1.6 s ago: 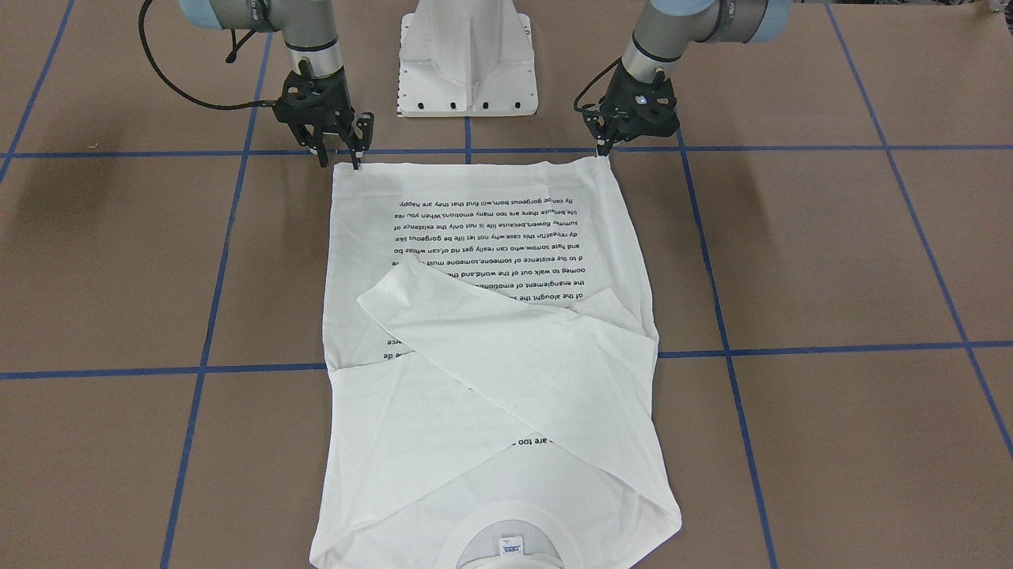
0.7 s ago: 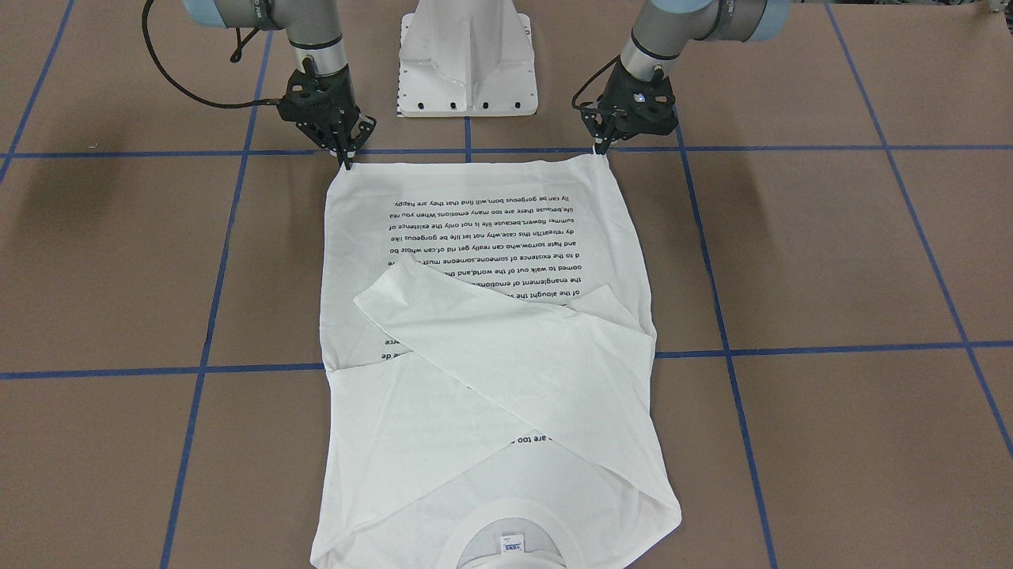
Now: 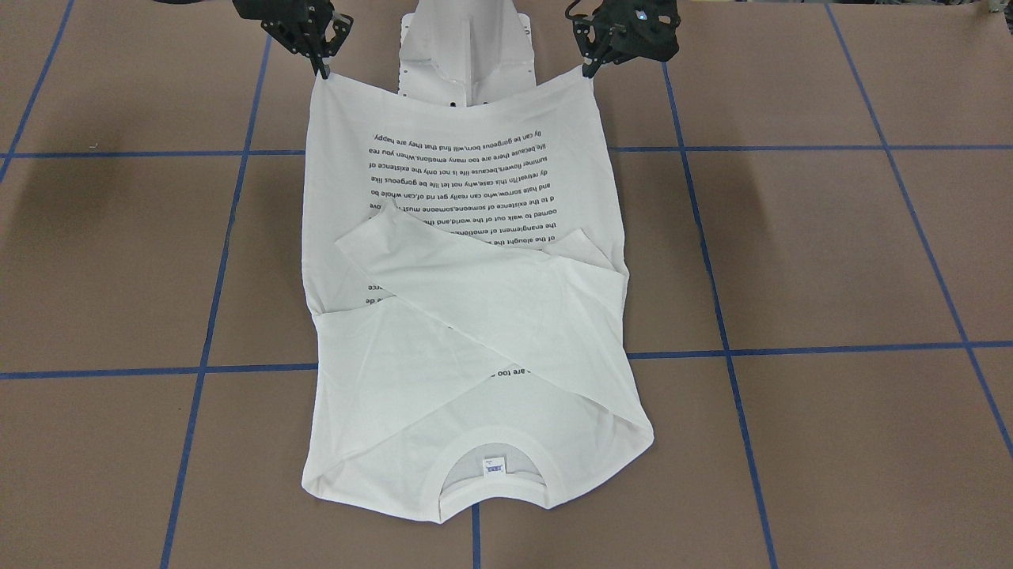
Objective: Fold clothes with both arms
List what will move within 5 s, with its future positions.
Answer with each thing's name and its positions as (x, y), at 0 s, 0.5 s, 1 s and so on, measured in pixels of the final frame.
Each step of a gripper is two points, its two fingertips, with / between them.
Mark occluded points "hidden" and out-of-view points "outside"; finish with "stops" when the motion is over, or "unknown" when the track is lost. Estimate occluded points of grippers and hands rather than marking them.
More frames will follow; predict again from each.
white T-shirt with black text: (470, 300) (469, 294) (469, 287) (470, 294) (472, 312) (475, 330) stops
robot's left gripper: (586, 77)/(586, 77) (582, 32)/(581, 32) (620, 109)/(619, 109) (637, 172)/(636, 172) (636, 245)/(635, 245) (641, 319)/(640, 319) (648, 343)/(648, 343) (655, 343)/(647, 342) (683, 292)/(633, 285) (660, 239)/(607, 228) (643, 231)/(597, 222)
robot's right gripper: (326, 80)/(323, 79) (329, 53)/(327, 53) (327, 99)/(324, 98) (307, 144)/(304, 143) (322, 227)/(319, 226) (312, 308)/(309, 308) (302, 332)/(299, 332) (313, 343)/(293, 339) (322, 327)/(261, 321) (322, 321)/(257, 316) (324, 319)/(259, 315)

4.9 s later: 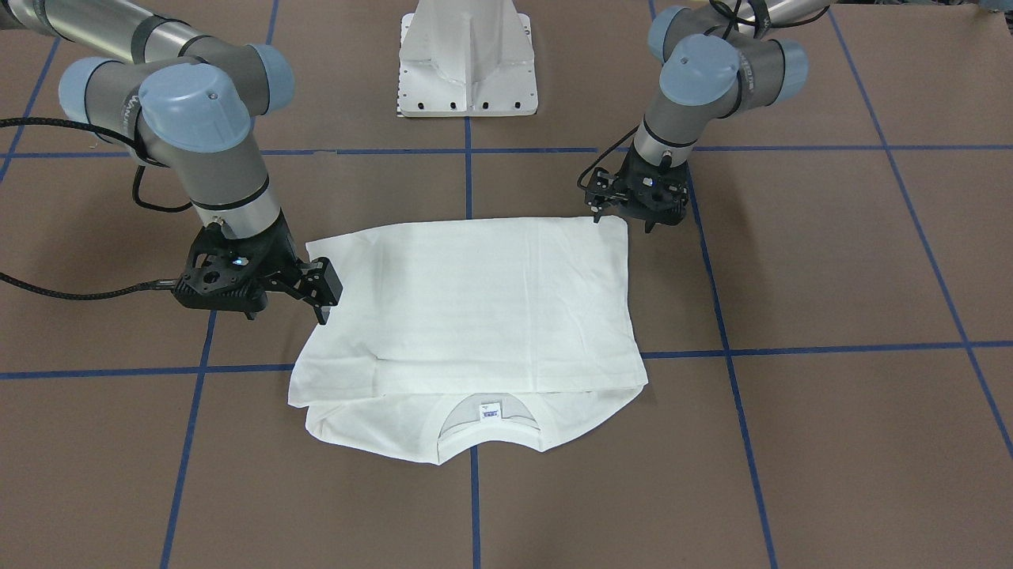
white T-shirt with black text: (472, 332) (472, 332) (473, 331) (488, 327) (537, 359) (587, 391) (596, 397) (596, 397) (597, 397) (597, 397) (579, 392)
robot's left gripper: (645, 230)/(597, 220) (629, 237)/(593, 229) (611, 233)/(606, 232) (677, 259)/(676, 259) (767, 387)/(765, 387) (766, 467)/(763, 466) (790, 429)/(743, 416) (808, 411)/(740, 391) stops
robot's right gripper: (323, 319)/(258, 315) (325, 318)/(260, 314) (325, 318)/(260, 314) (330, 316)/(265, 312) (343, 306)/(278, 304) (355, 301)/(291, 299) (442, 363)/(379, 354) (484, 396)/(430, 388) (481, 395)/(436, 388) (476, 394)/(436, 388) (459, 393)/(450, 392)

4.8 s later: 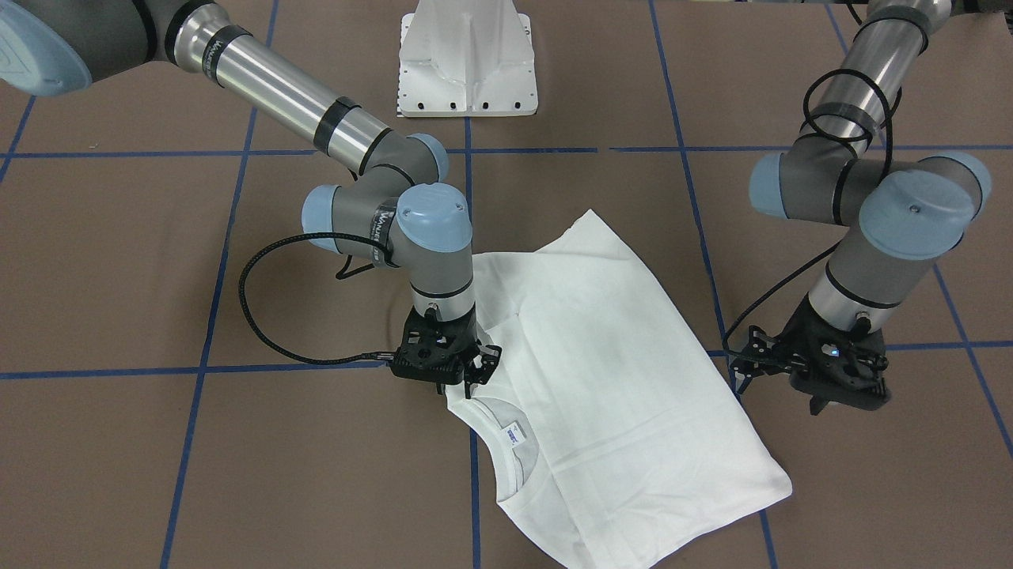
white T-shirt with black text: (597, 397) (561, 388) (525, 379) (489, 370) (477, 365) (465, 360) stops
robot's left gripper: (809, 409)/(742, 389) (808, 408)/(741, 389) (805, 408)/(738, 388) (802, 407)/(735, 387) (788, 399)/(723, 378) (765, 379)/(702, 359) (656, 273)/(604, 255) (580, 203)/(531, 193) (564, 191)/(515, 182) (542, 192)/(506, 184) (540, 193)/(506, 186)
robot's right gripper: (471, 394)/(439, 389) (458, 390)/(456, 390) (419, 347)/(417, 346) (352, 310)/(350, 310) (338, 298)/(336, 298) (346, 289)/(322, 285) (330, 291)/(271, 289) (322, 291)/(262, 290) stops

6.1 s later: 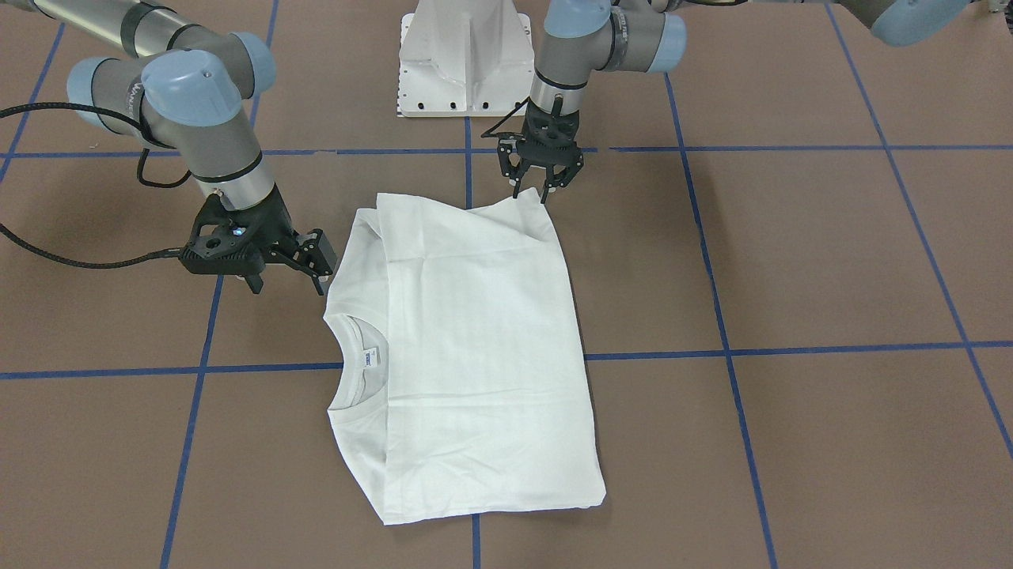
robot's left gripper: (541, 203)/(517, 199) (542, 204)/(519, 200) (542, 203)/(516, 198) (541, 202)/(516, 197) (542, 200)/(514, 195) (539, 200)/(515, 195) (530, 202)/(530, 202) (541, 207)/(540, 207) (564, 194)/(563, 194) (562, 185)/(561, 185) (570, 177)/(543, 170)

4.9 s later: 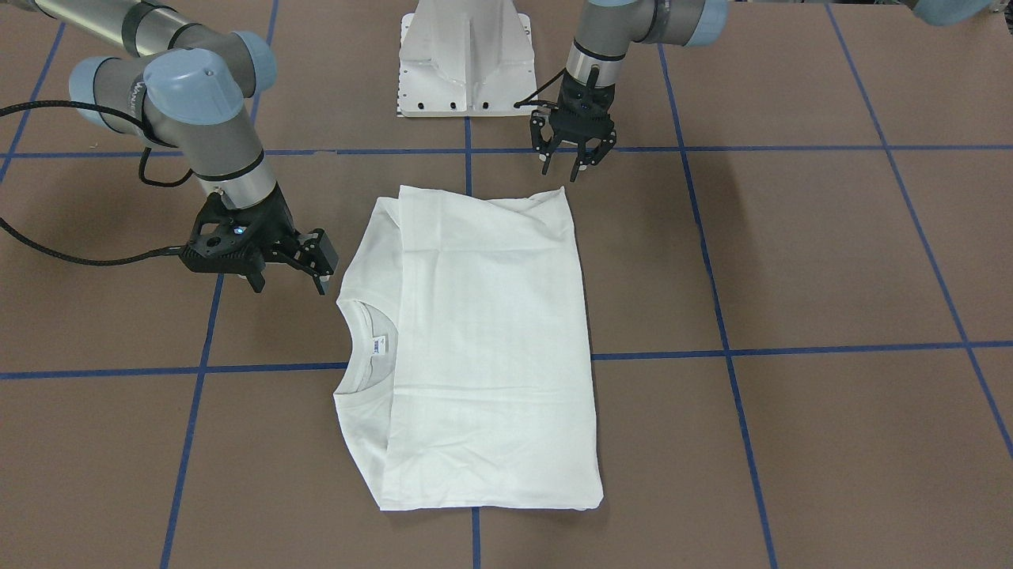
robot's left gripper: (569, 181)/(547, 176) (583, 179)/(535, 167) (589, 205)/(542, 196) (581, 211)/(538, 203) (575, 211)/(534, 204) (562, 210)/(534, 205) (545, 204)/(544, 204) (545, 204)/(544, 203) (540, 196)/(539, 196) stops
robot's right gripper: (323, 291)/(264, 289) (332, 284)/(274, 282) (336, 278)/(278, 277) (337, 277)/(278, 276) (336, 278)/(277, 276) (335, 278)/(277, 277) (342, 269)/(285, 265) (378, 215)/(334, 194) (400, 200)/(367, 171) (409, 207)/(378, 179) (411, 211)/(381, 184)

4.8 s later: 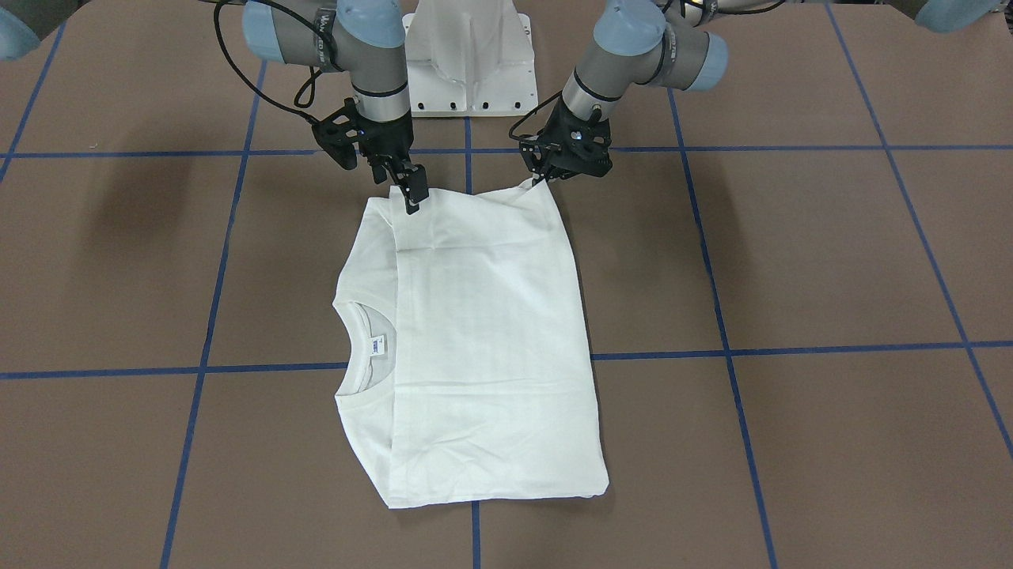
white T-shirt with black text: (472, 348) (472, 348) (472, 348) (470, 333) (463, 281) (456, 228) (452, 220) (451, 245) (450, 270) (449, 282) (449, 292)
robot's left gripper: (537, 189)/(535, 189) (538, 189)/(536, 189) (539, 190)/(538, 189) (540, 190)/(539, 190) (537, 181)/(536, 181) (537, 95)/(536, 95) (528, 98)/(526, 97) (534, 183)/(532, 182) (529, 242)/(527, 242) (533, 283)/(531, 282) (538, 317)/(537, 317)
robot's right gripper: (411, 212)/(381, 184) (409, 211)/(379, 185) (404, 214)/(383, 195) (392, 210)/(391, 209) (392, 179)/(391, 177) (374, 92)/(372, 91) (356, 104)/(354, 103) (366, 171)/(364, 170) (365, 237)/(363, 235) (371, 271)/(369, 270) (368, 291)/(366, 289)

